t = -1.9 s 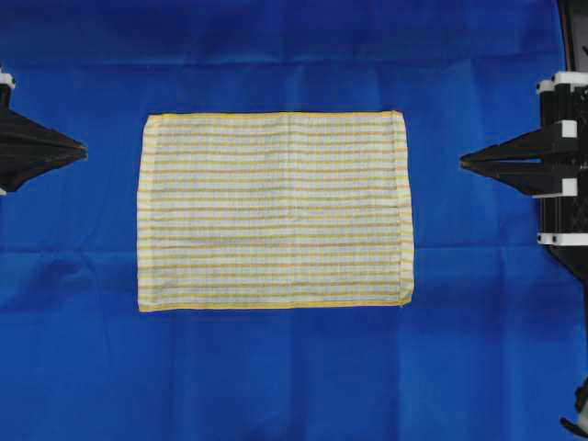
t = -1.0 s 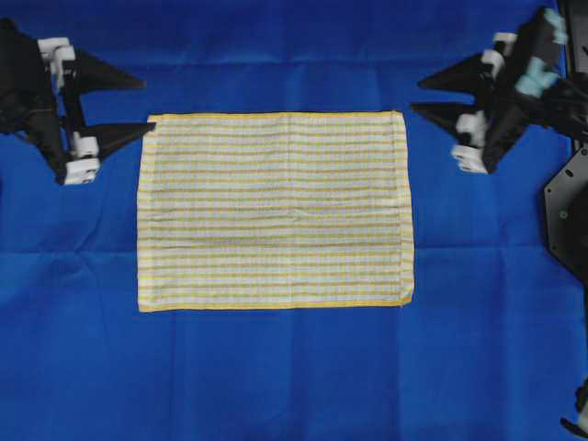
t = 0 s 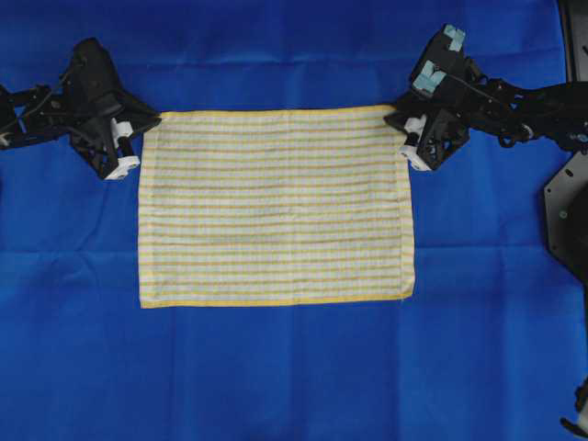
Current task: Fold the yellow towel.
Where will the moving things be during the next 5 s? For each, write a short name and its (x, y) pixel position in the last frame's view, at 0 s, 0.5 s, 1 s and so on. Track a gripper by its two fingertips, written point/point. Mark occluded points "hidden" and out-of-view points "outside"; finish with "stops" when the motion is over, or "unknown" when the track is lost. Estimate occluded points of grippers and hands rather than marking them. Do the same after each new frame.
yellow checked towel: (276, 207) (279, 202) (280, 195) (280, 195) (279, 220) (278, 238) stops
robot's left gripper: (152, 116)/(155, 123) (159, 112)/(161, 117) (160, 96)/(162, 101) (157, 94)/(159, 100) (151, 169)/(152, 175) (142, 236)/(142, 243) (147, 242)/(147, 248) (149, 223)/(145, 270) (162, 192)/(163, 238) (156, 171)/(162, 212) (155, 191)/(156, 198)
robot's right gripper: (387, 121)/(401, 103) (393, 115)/(397, 109) (394, 101)/(399, 96) (396, 107)/(400, 101) (399, 172)/(403, 166) (402, 235)/(404, 228) (404, 252)/(405, 245) (399, 280)/(403, 256) (390, 250)/(401, 202) (389, 217)/(406, 174) (399, 209)/(403, 199)

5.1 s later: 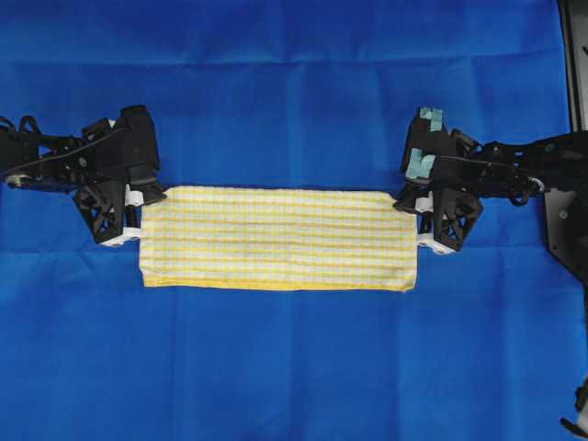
yellow checked towel: (278, 239) (275, 221) (274, 186) (280, 164) (298, 156) (320, 150) (345, 149) (371, 149) (347, 165) (319, 180) (311, 182)
robot's left gripper: (154, 193)/(155, 198) (154, 184)/(155, 190) (144, 164)/(144, 170) (167, 190)/(167, 196) (218, 260)/(216, 267) (307, 285)/(305, 291) (352, 294)/(350, 301) (403, 283)/(402, 289) (345, 277)/(345, 283) (302, 292)/(301, 298) (297, 293)/(296, 301)
robot's right gripper: (400, 208)/(402, 201) (397, 199)/(399, 192) (402, 179)/(403, 172) (386, 120)/(389, 114) (361, 32)/(366, 27) (337, 6)/(342, 1) (338, 7)/(342, 1) (373, 4)/outside (331, 19)/(336, 14) (280, 41)/(284, 36) (274, 45)/(278, 39)

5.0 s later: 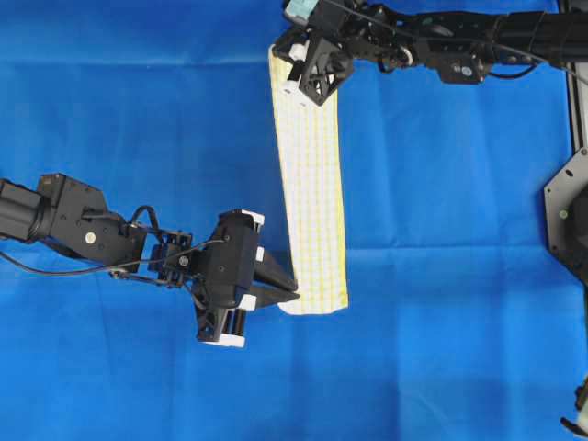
yellow checked towel: (311, 182) (293, 183) (293, 183) (293, 183) (293, 183) (293, 183) (292, 180) (293, 173) (294, 167) (294, 185) (294, 204)
robot's left gripper: (298, 293)/(297, 300) (277, 278)/(266, 332) (243, 204)/(239, 258) (214, 158)/(217, 209) (223, 88)/(235, 138) (243, 40)/(263, 86) (247, 47)/(259, 68) (258, 53)/(261, 58) (259, 45)/(262, 50) (263, 59)/(265, 65) (255, 149)/(257, 155)
robot's right gripper: (274, 44)/(279, 38) (275, 55)/(299, 22) (338, 60)/(363, 24) (375, 97)/(395, 57) (349, 73)/(374, 37) (325, 68)/(355, 36) (320, 68)/(348, 44) (330, 58)/(336, 53) (334, 49)/(341, 44) (341, 58)/(347, 52) (339, 139)/(344, 133)

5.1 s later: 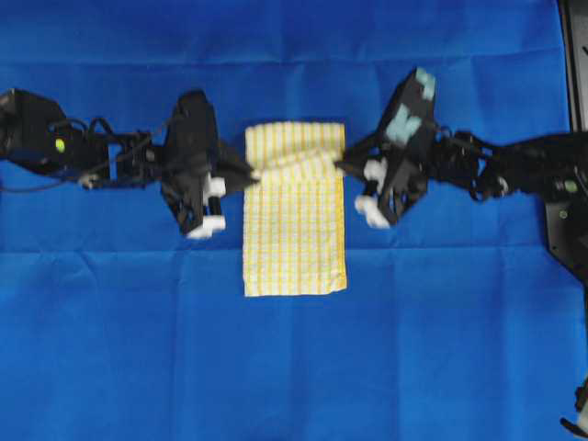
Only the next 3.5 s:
yellow checked towel: (294, 209) (294, 223) (294, 228) stops
robot's left gripper: (255, 172)/(257, 178) (256, 239)/(256, 246) (257, 263)/(257, 270) (254, 254)/(252, 282) (229, 233)/(225, 279) (152, 209)/(142, 258) (100, 195)/(87, 246) (80, 187)/(70, 236)
robot's right gripper: (337, 160)/(342, 153) (334, 218)/(338, 210) (331, 248)/(335, 240) (328, 272)/(340, 237) (349, 272)/(357, 223) (428, 260)/(422, 204) (461, 245)/(454, 191) (465, 238)/(460, 185)

